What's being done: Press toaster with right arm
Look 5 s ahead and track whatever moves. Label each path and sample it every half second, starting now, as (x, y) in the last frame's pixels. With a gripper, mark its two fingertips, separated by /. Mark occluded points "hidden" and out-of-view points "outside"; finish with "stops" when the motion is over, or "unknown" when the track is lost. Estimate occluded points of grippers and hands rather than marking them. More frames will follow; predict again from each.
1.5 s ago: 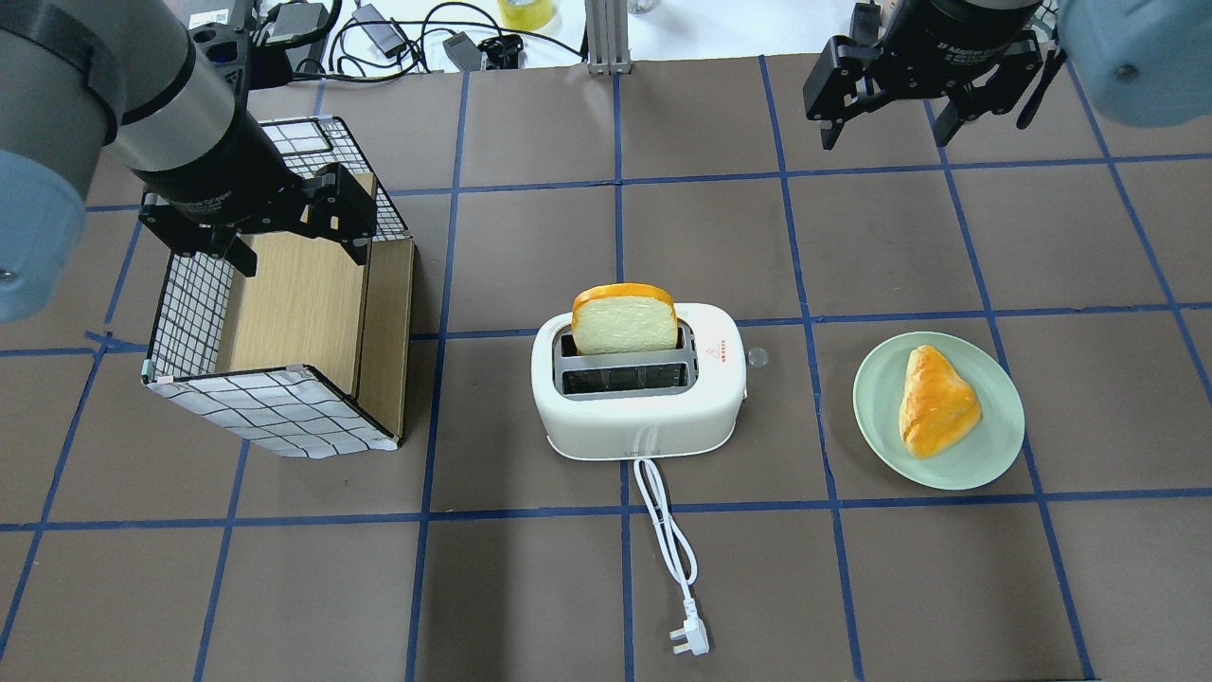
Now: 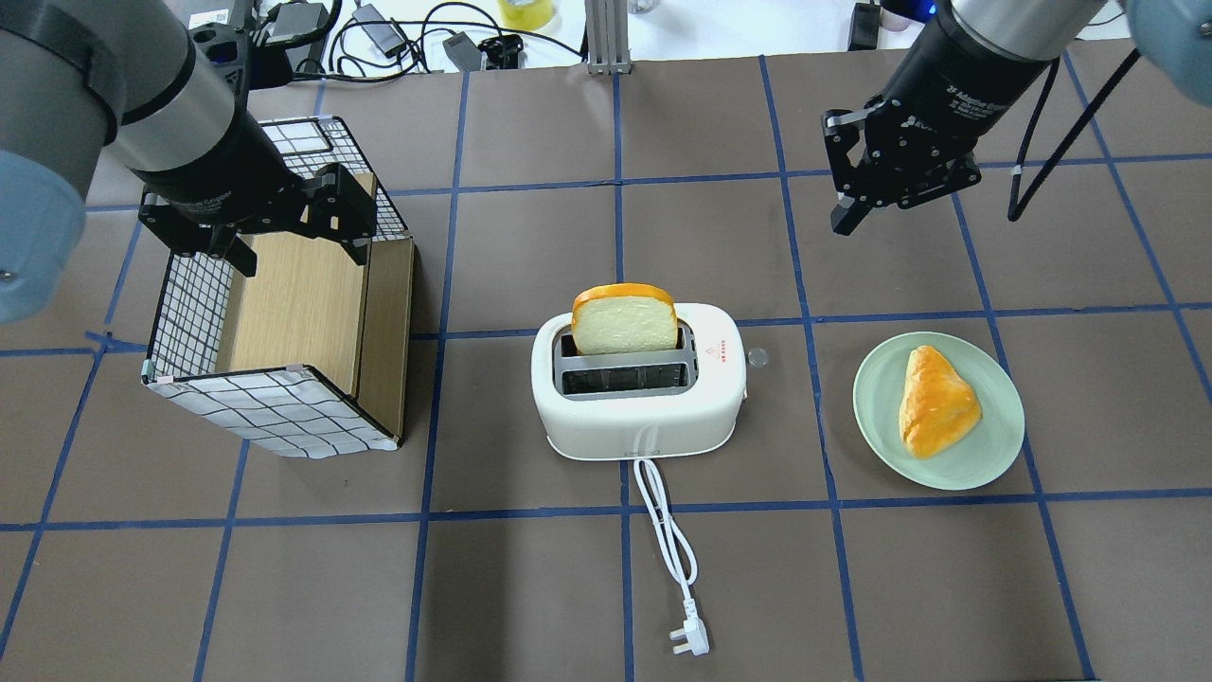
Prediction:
robot's right gripper: (836, 230)/(836, 231) (787, 271)/(787, 271) (763, 319)/(764, 319) (757, 338)/(757, 338) (756, 349)/(757, 349) (754, 353)/(754, 354) (753, 359)/(753, 359) (765, 327)/(766, 327) (837, 271)/(837, 271) (927, 204)/(930, 204) (884, 149)/(962, 147)

